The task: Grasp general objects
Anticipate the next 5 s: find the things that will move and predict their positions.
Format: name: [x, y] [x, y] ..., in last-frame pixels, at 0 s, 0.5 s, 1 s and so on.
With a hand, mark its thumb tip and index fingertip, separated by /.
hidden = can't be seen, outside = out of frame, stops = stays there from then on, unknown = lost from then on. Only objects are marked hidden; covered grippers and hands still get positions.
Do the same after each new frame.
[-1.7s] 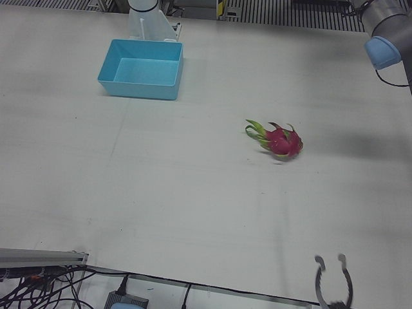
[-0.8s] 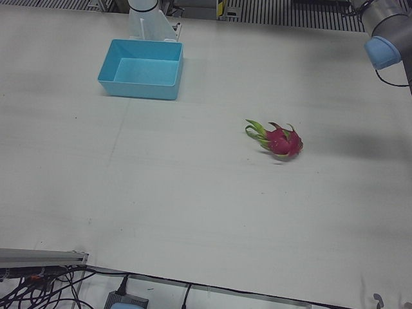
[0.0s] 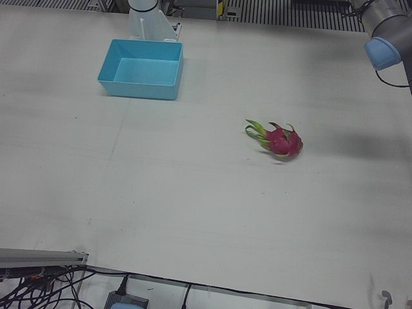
white five-fingered robot hand: outside outside outside outside outside outside outside outside [372, 103]/[378, 110] [353, 109]/[353, 118] [334, 115]/[328, 126]

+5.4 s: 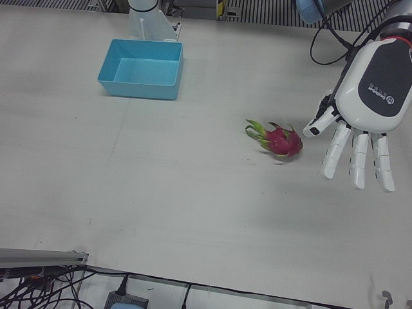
white five-fingered robot hand: [317, 120]/[306, 133] [318, 116]/[310, 131] [316, 114]/[311, 130] [312, 112]/[308, 129] [315, 110]/[308, 123] [319, 107]/[310, 117] [324, 104]/[311, 110] [323, 106]/[309, 114] [322, 109]/[307, 117] [321, 113]/[306, 121] [320, 119]/[305, 127]

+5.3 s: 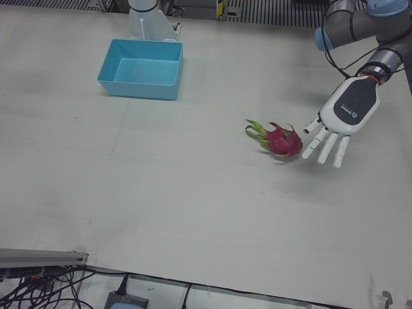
white five-fingered robot hand: [319, 122]/[305, 131] [303, 123]/[289, 131] [291, 123]/[277, 130] [289, 122]/[274, 129] [282, 124]/[268, 132] [275, 127]/[261, 135] [270, 129]/[256, 138] [266, 132]/[252, 142] [266, 134]/[252, 144] [268, 135]/[254, 146] [270, 137]/[257, 149]

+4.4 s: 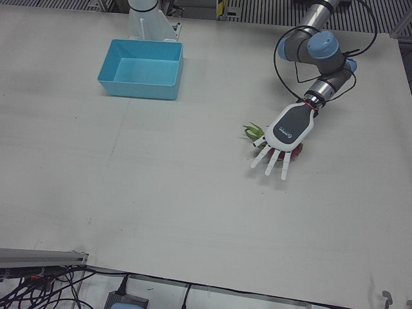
pink dragon fruit: [277, 143] [278, 143] [279, 143] [280, 143] [281, 142] [280, 140] [269, 125] [251, 97] [232, 69] [199, 39] [155, 20]
white five-fingered robot hand: [268, 135]/[254, 145] [269, 136]/[256, 148] [271, 138]/[259, 150] [272, 139]/[262, 152] [273, 139]/[265, 153] [272, 136]/[265, 151] [262, 120]/[254, 136] [244, 92]/[233, 105] [225, 64]/[211, 74] [191, 33]/[177, 40] [146, 13]/[131, 16]

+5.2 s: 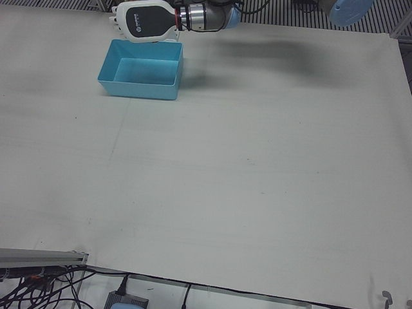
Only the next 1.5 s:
pink dragon fruit: [137, 16] [134, 20] [131, 27] [124, 58]
white five-fingered robot hand: [127, 9]/[113, 10] [121, 13]/[99, 16] [116, 17]/[86, 22] [112, 19]/[83, 20]

